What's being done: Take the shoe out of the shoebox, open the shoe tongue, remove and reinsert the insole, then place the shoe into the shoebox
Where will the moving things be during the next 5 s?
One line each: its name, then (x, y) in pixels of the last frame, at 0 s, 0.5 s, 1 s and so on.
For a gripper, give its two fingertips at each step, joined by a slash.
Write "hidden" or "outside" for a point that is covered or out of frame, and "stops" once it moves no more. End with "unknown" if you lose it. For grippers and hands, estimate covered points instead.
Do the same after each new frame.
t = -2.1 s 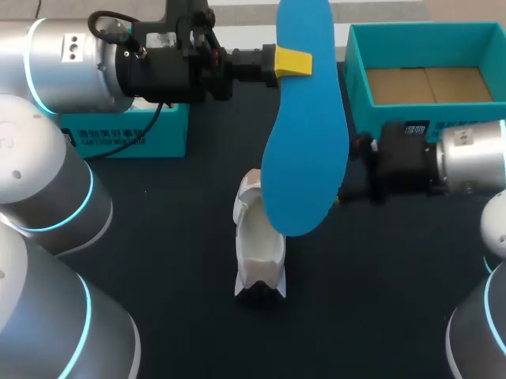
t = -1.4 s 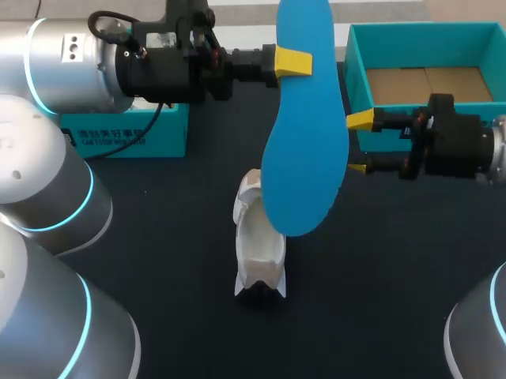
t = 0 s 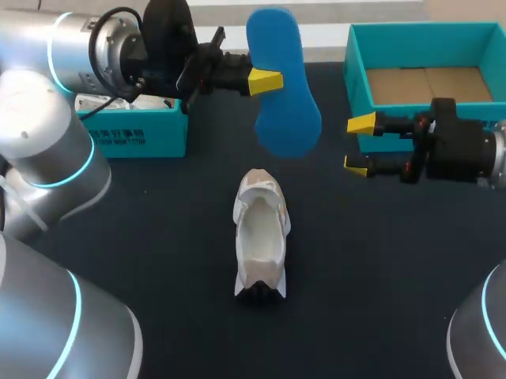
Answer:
black and blue insole: (283, 85) (278, 94) (273, 104) (268, 113) (263, 150) (276, 150) (282, 144) (286, 130) (284, 129) (285, 134) (279, 141)
robot's left gripper: (283, 79)/(282, 81) (282, 85)/(281, 88) (263, 113)/(263, 116) (262, 129)/(262, 131) (259, 166)/(259, 168) (272, 171)/(272, 173) (282, 166)/(282, 167) (287, 156)/(286, 157) (285, 154)/(285, 155) (256, 130)/(249, 151) (264, 99)/(237, 128)
robot's right gripper: (347, 132)/(345, 163) (346, 132)/(344, 163) (347, 132)/(345, 163) (347, 131)/(345, 163) (337, 124)/(332, 158) (310, 117)/(309, 134) (296, 110)/(295, 123) (288, 110)/(288, 116) (286, 115)/(286, 117) (289, 120)/(289, 122) (282, 129)/(282, 131)

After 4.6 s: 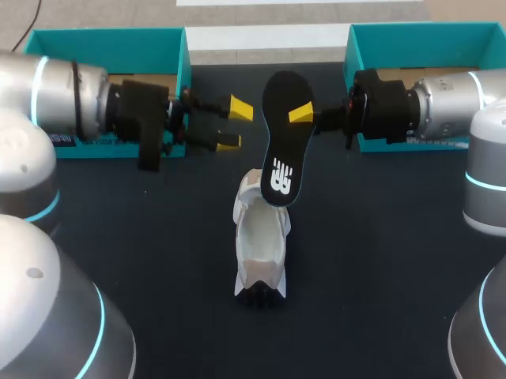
black and blue insole: (285, 136) (278, 142) (270, 147) (267, 150) (267, 152) (267, 150) (272, 150) (277, 150) (281, 152) (278, 150) (269, 149)
robot's left gripper: (251, 119)/(241, 144) (266, 99)/(235, 127) (275, 94)/(233, 121) (278, 109)/(227, 126) (274, 106)/(218, 110) (279, 108)/(221, 109) (283, 99)/(226, 108) (256, 101)/(205, 124) (240, 110)/(199, 138) (232, 113)/(207, 147) (235, 113)/(221, 150)
robot's right gripper: (289, 123)/(289, 124) (280, 130)/(280, 132) (272, 134)/(272, 136) (269, 138)/(269, 139) (270, 141)/(270, 143) (269, 138)/(269, 139) (273, 138)/(274, 140) (280, 136)/(280, 138) (283, 138)/(283, 140) (279, 136)/(280, 138) (271, 134)/(271, 136)

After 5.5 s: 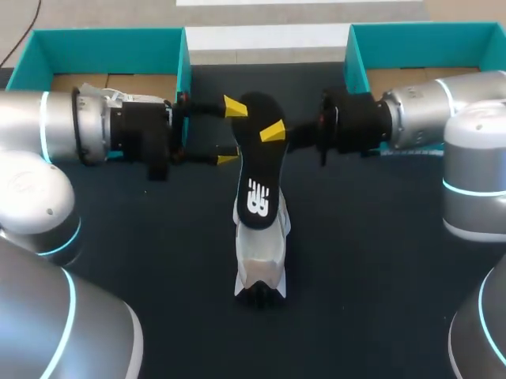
black and blue insole: (259, 158) (254, 160) (251, 163) (242, 177) (224, 186) (224, 183) (224, 183) (224, 183) (207, 178) (206, 195) (205, 212)
robot's left gripper: (246, 116)/(238, 153) (252, 127)/(250, 140) (258, 132)/(257, 135) (252, 145)/(251, 148) (240, 159)/(240, 162) (240, 157)/(240, 160) (240, 157)/(240, 160) (240, 157)/(240, 160) (230, 163)/(230, 167) (226, 170)/(226, 174) (231, 194)/(230, 197)
robot's right gripper: (260, 142)/(261, 144) (255, 144)/(255, 146) (253, 147)/(253, 149) (269, 140)/(272, 159) (300, 146)/(311, 156) (300, 149)/(312, 158) (298, 161)/(312, 161) (309, 175)/(312, 158) (312, 183)/(318, 151) (309, 192)/(318, 155) (314, 219)/(321, 176)

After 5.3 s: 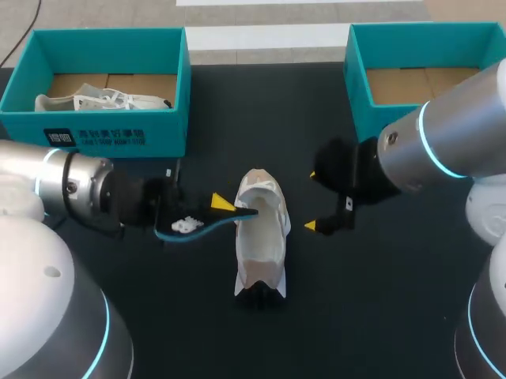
black and blue insole: (204, 222) (208, 228) (211, 233) (218, 243) (229, 250) (243, 253) (249, 256) (251, 256) (254, 256) stops
robot's left gripper: (234, 214)/(234, 217) (238, 227)/(238, 230) (239, 226)/(238, 230) (239, 231)/(239, 235) (251, 243)/(251, 246) (260, 243)/(259, 247) (264, 246)/(264, 250) (264, 248)/(264, 251) (267, 248)/(266, 251) (263, 247)/(262, 250) (265, 236)/(263, 251)
robot's right gripper: (310, 228)/(315, 184) (301, 241)/(306, 198) (299, 244)/(303, 201) (292, 254)/(292, 212) stops

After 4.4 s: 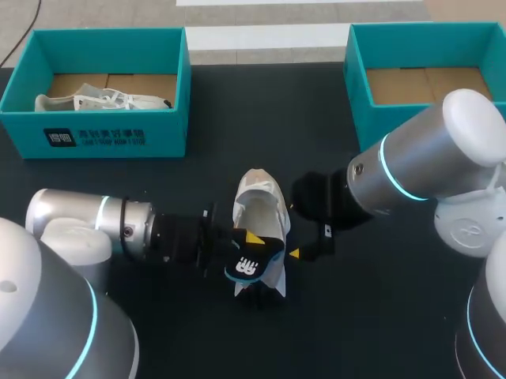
black and blue insole: (255, 257) (256, 255) (257, 253) (259, 250) (260, 246) (260, 252) (263, 247) (262, 242) (260, 236) (261, 238) (260, 234)
robot's left gripper: (263, 247)/(263, 250) (265, 241)/(264, 249) (262, 232)/(260, 250) (266, 229)/(264, 246) (262, 236)/(260, 246) (258, 251)/(258, 254) (261, 246)/(260, 249) (262, 240)/(260, 250) (259, 249)/(258, 252) (261, 237)/(258, 251) (258, 244)/(256, 255)

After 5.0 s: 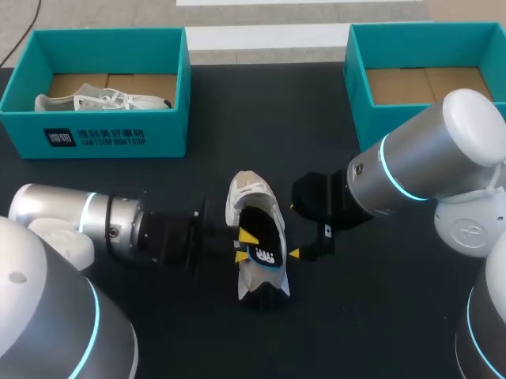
robot's left gripper: (258, 244)/(256, 255) (255, 244)/(254, 245) (262, 239)/(260, 250) (255, 248)/(255, 250) (256, 245)/(255, 248) (250, 229)/(246, 250) (242, 223)/(236, 244) (239, 207)/(223, 235) (246, 191)/(213, 229) (248, 221)/(207, 250) (249, 189)/(203, 208)
robot's right gripper: (294, 256)/(295, 214) (295, 256)/(295, 214) (294, 256)/(295, 214) (294, 256)/(295, 214) (294, 256)/(295, 214) (294, 256)/(295, 214) (294, 256)/(295, 214) (294, 256)/(295, 214) (297, 251)/(299, 209) (320, 233)/(318, 193) (355, 212)/(350, 172)

